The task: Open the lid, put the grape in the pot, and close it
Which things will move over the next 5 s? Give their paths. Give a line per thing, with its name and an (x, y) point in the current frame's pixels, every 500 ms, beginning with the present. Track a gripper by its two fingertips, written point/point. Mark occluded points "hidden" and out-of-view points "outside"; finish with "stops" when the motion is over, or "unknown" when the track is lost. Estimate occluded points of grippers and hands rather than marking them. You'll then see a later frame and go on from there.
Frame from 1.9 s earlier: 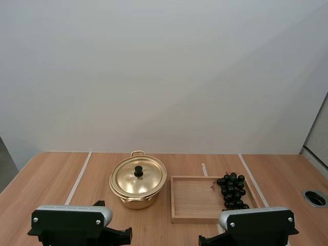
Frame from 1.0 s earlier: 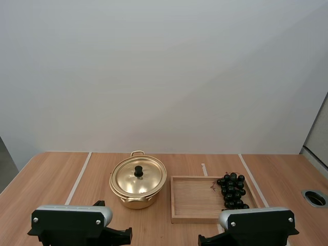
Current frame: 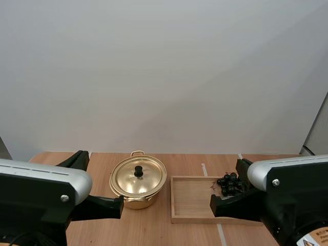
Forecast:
gold pot lid with black knob: (138, 176) (138, 176) (138, 176) (138, 176) (138, 176) (137, 157) (133, 132) (130, 119) (129, 114) (118, 80) (81, 30)
bunch of dark grapes: (233, 194) (233, 194) (233, 194) (233, 194) (233, 194) (233, 194) (233, 194) (233, 194) (231, 192) (222, 185) (174, 167)
left gripper: (122, 201)/(85, 153) (132, 190)/(104, 157) (142, 178)/(123, 161) (150, 169)/(138, 166) (151, 171)/(142, 169) (152, 155)/(143, 152) (149, 138)/(140, 130) (147, 130)/(137, 118) (146, 126)/(137, 114) (138, 97)/(127, 78) (105, 41)/(92, 29)
right gripper: (212, 200)/(239, 160) (212, 200)/(234, 165) (213, 199)/(229, 170) (213, 200)/(224, 174) (213, 201)/(224, 176) (213, 193)/(224, 178) (213, 181)/(223, 174) (211, 179)/(221, 173) (207, 183)/(216, 177) (200, 179)/(206, 172) (160, 174)/(160, 165)

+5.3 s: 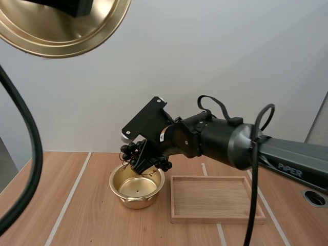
gold pot lid with black knob: (58, 0) (59, 2) (57, 4) (53, 11) (52, 17) (51, 23) (51, 24) (64, 49) (86, 89) (120, 146) (133, 166)
bunch of dark grapes: (145, 157) (140, 172) (139, 184) stops
left gripper: (86, 8)/(72, 0) (86, 14)/(71, 0) (86, 15)/(70, 0) (83, 28)/(64, 1) (82, 37)/(62, 6) (81, 45)/(61, 12) (81, 46)/(61, 13) (94, 67)/(77, 39) (115, 101)/(102, 81) (139, 153)/(130, 145) (147, 169)/(138, 163)
right gripper: (135, 170)/(132, 160) (128, 175)/(127, 163) (125, 176)/(126, 161) (131, 176)/(133, 169) (129, 179)/(132, 174) (126, 182)/(129, 177) (126, 180)/(129, 175) (148, 189)/(153, 171) (184, 207)/(191, 166) (218, 236)/(227, 186) (221, 236)/(232, 187)

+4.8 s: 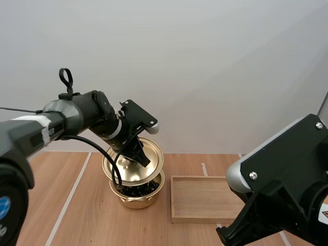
gold pot lid with black knob: (133, 161) (134, 175) (134, 173) (137, 171) (137, 177) stops
left gripper: (147, 164)/(138, 158) (148, 175)/(138, 171) (148, 177)/(136, 173) (148, 178)/(133, 173) (140, 177)/(126, 163) (134, 197)/(121, 138) (124, 236)/(93, 131) (122, 215)/(89, 151) (128, 219)/(97, 176) (127, 228)/(98, 198) (126, 230)/(97, 202)
right gripper: (221, 236)/(232, 188) (221, 235)/(233, 187) (219, 235)/(229, 184) (216, 236)/(224, 183) (211, 237)/(218, 183) (211, 237)/(219, 181) (212, 234)/(226, 176) (208, 212)/(231, 167) (204, 222)/(230, 185) (201, 243)/(225, 211) (201, 242)/(226, 211)

